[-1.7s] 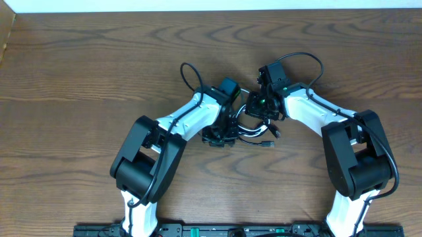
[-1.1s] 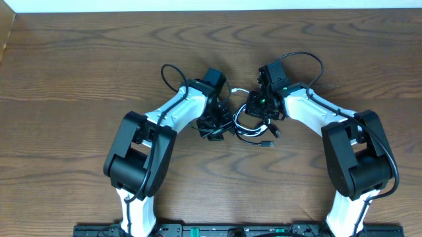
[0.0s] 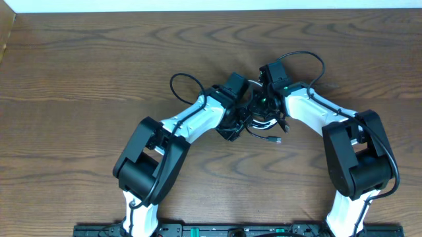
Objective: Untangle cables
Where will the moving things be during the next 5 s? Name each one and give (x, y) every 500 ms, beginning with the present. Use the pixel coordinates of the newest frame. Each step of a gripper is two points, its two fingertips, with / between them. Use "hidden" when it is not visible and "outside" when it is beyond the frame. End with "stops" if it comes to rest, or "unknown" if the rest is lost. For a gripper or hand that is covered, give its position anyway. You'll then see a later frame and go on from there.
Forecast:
black cable: (264, 121) (266, 120) (268, 119) (269, 118) (269, 118) (263, 121) (256, 124) (255, 125) (254, 125) (252, 127) (247, 130)
white cable: (260, 109) (262, 107) (264, 106) (265, 104) (266, 104) (260, 107) (254, 112) (252, 114) (252, 115) (250, 117) (247, 121)
robot's left gripper: (240, 135)/(249, 126) (245, 132)/(255, 122) (245, 132)/(256, 122) (248, 135)/(260, 126) (243, 131)/(256, 125) (238, 131)/(251, 123) (236, 133)/(249, 125) (231, 139)/(242, 133) (230, 143)/(242, 139) (228, 130)/(240, 125) (231, 127)/(242, 121)
robot's right gripper: (250, 110)/(250, 110) (254, 107)/(254, 107) (255, 106)/(255, 106) (261, 103)/(262, 103) (274, 101)/(282, 103) (280, 113)/(280, 113) (267, 119)/(269, 120) (266, 120)/(267, 121) (266, 120)/(267, 121) (262, 125)/(264, 125) (255, 114)/(267, 114)

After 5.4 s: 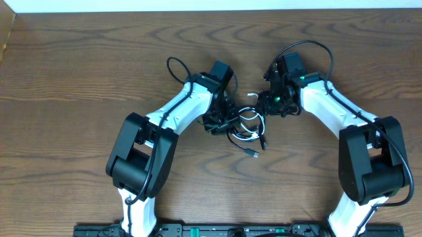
black cable: (247, 130) (247, 130) (247, 131) (247, 132) (253, 126) (253, 126) (253, 126) (253, 126) (247, 131) (240, 133) (229, 132)
white cable: (249, 121) (247, 119) (247, 121) (247, 124) (254, 118) (255, 118) (255, 118) (255, 118) (249, 124) (239, 130) (234, 127)
robot's left gripper: (228, 133)/(240, 128) (229, 136)/(241, 131) (227, 139)/(232, 137) (230, 144)/(231, 144) (222, 143)/(226, 142) (229, 123)/(239, 119) (232, 131)/(242, 125) (235, 130)/(244, 124) (229, 140)/(236, 136) (205, 141)/(219, 138) (189, 140)/(202, 138)
robot's right gripper: (257, 110)/(269, 109) (253, 116)/(265, 115) (251, 115)/(263, 113) (256, 116)/(261, 115) (267, 113)/(272, 112) (267, 113)/(272, 112) (267, 113)/(272, 112) (267, 113)/(272, 112) (262, 115)/(267, 114) (259, 116)/(264, 116) (255, 118)/(259, 117)

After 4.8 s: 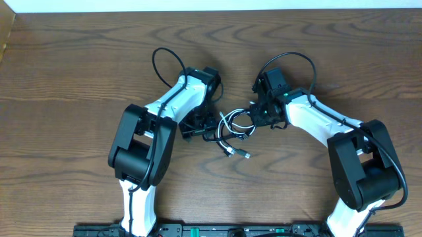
black cable: (229, 132) (228, 132) (227, 133) (227, 133) (226, 129) (226, 123) (227, 118) stops
white cable: (235, 127) (234, 126) (235, 126) (235, 126) (235, 124) (234, 119) (233, 114) (233, 112) stops
robot's left gripper: (189, 141)/(204, 138) (193, 136)/(206, 135) (206, 107)/(221, 108) (221, 119)/(235, 123) (225, 121)/(227, 121) (231, 104)/(232, 104) (243, 106)/(243, 106) (208, 110)/(213, 110) (198, 103)/(212, 104) (227, 101)/(243, 102) (231, 104)/(241, 106)
robot's right gripper: (255, 118)/(260, 117) (257, 118)/(262, 117) (268, 108)/(275, 108) (268, 110)/(275, 111) (261, 114)/(267, 114) (253, 112)/(263, 113) (250, 106)/(262, 108) (260, 103)/(264, 103) (266, 107)/(273, 108) (286, 105)/(297, 109) (287, 105)/(300, 110)

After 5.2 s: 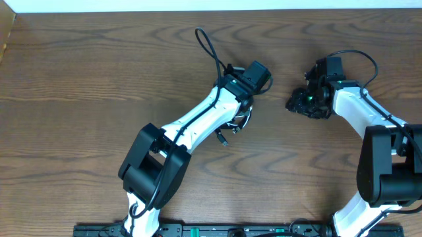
robot's left gripper: (225, 103)/(232, 104) (211, 104)/(227, 105) (216, 116)/(236, 117) (190, 97)/(210, 98) (179, 88)/(195, 89) (165, 91)/(183, 89) (225, 100)/(227, 99) (226, 107)/(234, 107) (219, 106)/(229, 106) (222, 109)/(228, 109) (226, 110)/(236, 111)
robot's right gripper: (287, 105)/(300, 110) (287, 105)/(299, 110) (284, 105)/(296, 109) (282, 105)/(295, 109) (282, 105)/(295, 109) (280, 105)/(294, 108) (280, 105)/(293, 108) (280, 105)/(293, 108) (280, 105)/(293, 108) (280, 105)/(293, 108) (277, 105)/(288, 108)

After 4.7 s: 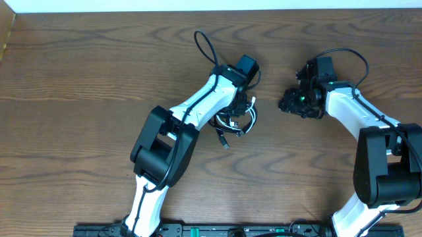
black cable: (231, 120) (234, 119) (233, 120) (242, 118) (252, 118) (259, 118) (265, 116) (251, 117) (253, 120) stops
white cable: (237, 116) (239, 114) (238, 115) (247, 115) (255, 114) (259, 112) (262, 110) (253, 113) (253, 116) stops
robot's left gripper: (224, 111)/(232, 112) (230, 112)/(235, 113) (231, 113)/(232, 114) (243, 107)/(244, 107) (257, 113)/(258, 113) (258, 112)/(259, 112) (260, 111)/(260, 111) (244, 110)/(245, 111) (232, 111)/(247, 115) (230, 90)/(246, 94) (231, 104)/(244, 108)
robot's right gripper: (280, 105)/(293, 108) (274, 105)/(286, 108) (265, 106)/(276, 106) (258, 106)/(268, 105) (260, 106)/(271, 105) (260, 106)/(272, 106) (265, 106)/(278, 106) (267, 106)/(270, 106) (269, 105)/(271, 105) (269, 105)/(274, 105) (270, 113)/(273, 114)

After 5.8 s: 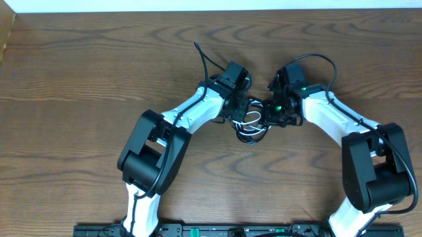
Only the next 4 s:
black cable: (252, 122) (262, 137) (264, 137) (264, 136) (264, 136) (265, 134) (270, 127) (272, 122) (271, 122)
white cable: (251, 119) (260, 134) (263, 135) (263, 135) (263, 135) (264, 133) (267, 125) (269, 120) (269, 122)
robot's left gripper: (237, 113)/(242, 114) (253, 125)/(254, 125) (257, 125)/(258, 125) (258, 125)/(258, 125) (258, 125)/(258, 125) (260, 125)/(261, 126) (268, 128)/(268, 129) (264, 129)/(264, 130) (258, 127)/(259, 128)
robot's right gripper: (262, 120)/(263, 120) (268, 123)/(268, 123) (269, 126)/(269, 126) (279, 125)/(279, 125) (277, 133)/(277, 133) (276, 128)/(277, 128) (272, 118)/(274, 118) (263, 108)/(269, 108) (279, 111)/(285, 113)

